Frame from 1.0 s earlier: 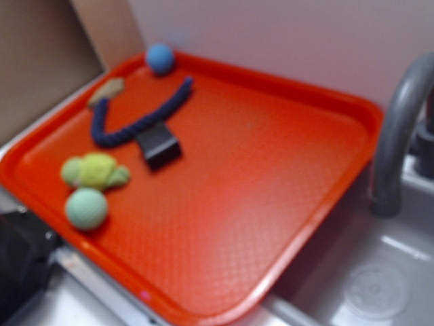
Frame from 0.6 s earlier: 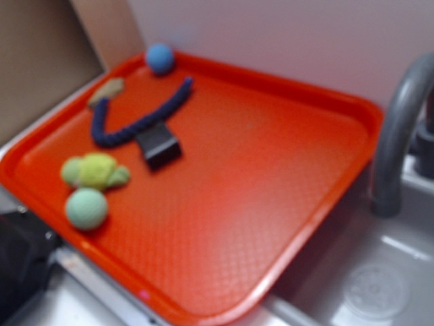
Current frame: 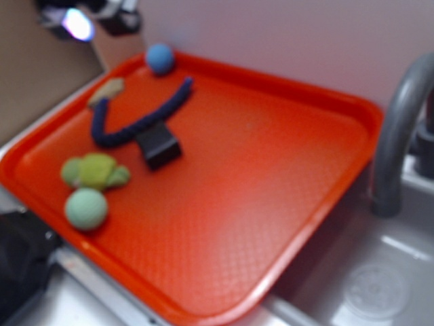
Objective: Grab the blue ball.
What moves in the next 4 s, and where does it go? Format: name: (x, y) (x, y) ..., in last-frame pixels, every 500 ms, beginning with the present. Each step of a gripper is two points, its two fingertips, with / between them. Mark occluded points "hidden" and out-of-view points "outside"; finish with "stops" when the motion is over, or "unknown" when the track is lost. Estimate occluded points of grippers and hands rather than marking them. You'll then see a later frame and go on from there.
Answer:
blue ball: (160, 59) (160, 59) (160, 59) (160, 59) (160, 59) (160, 59) (160, 60) (137, 45) (83, 27)
robot gripper: (71, 33)/(123, 29) (94, 55)/(143, 55) (104, 58)/(151, 61) (117, 46)/(162, 52) (132, 54)/(174, 62) (141, 60)/(172, 67) (143, 63)/(171, 70) (119, 46)/(148, 55) (61, 21)/(91, 32)

